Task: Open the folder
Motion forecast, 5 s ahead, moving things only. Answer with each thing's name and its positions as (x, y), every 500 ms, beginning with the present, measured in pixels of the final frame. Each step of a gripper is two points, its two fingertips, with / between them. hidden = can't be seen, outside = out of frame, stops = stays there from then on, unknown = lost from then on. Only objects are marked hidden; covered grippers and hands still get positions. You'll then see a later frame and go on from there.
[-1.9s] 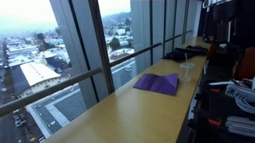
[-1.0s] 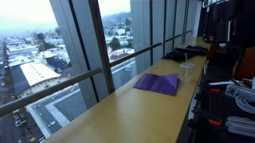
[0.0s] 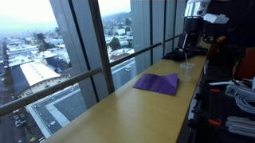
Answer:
gripper: (190, 53)/(182, 56) (176, 57)/(167, 60) (171, 57)/(163, 61) (170, 57)/(164, 60) (170, 61)/(167, 64) (174, 66)/(171, 68) (175, 69)/(172, 71) (174, 71)/(171, 74) (172, 73)/(168, 75) stops

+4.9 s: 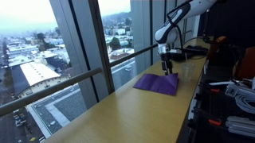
purple folder: (157, 83) (157, 83) (156, 85) (156, 84) (159, 80) (159, 77) (164, 85) (160, 83) (161, 71) (167, 71) (167, 73)
gripper: (172, 74)/(168, 75) (172, 75)/(168, 77) (172, 78)/(169, 79) (170, 76)/(170, 76) (171, 69)/(171, 69) (170, 63)/(170, 63) (175, 67)/(175, 67) (174, 63)/(174, 63) (175, 50)/(175, 51) (180, 52)/(180, 53) (181, 57)/(181, 57)

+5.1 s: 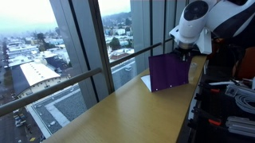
purple folder: (167, 73) (166, 75) (166, 77) (166, 77) (162, 79) (159, 80) (158, 81) (158, 92) stops
gripper: (181, 57)/(181, 57) (182, 62)/(182, 62) (184, 68)/(184, 69) (184, 72)/(185, 72) (181, 76)/(181, 76) (173, 75)/(173, 76) (173, 72)/(173, 82) (170, 69)/(168, 82) (170, 64)/(168, 71) (171, 52)/(168, 57) (172, 52)/(169, 57)

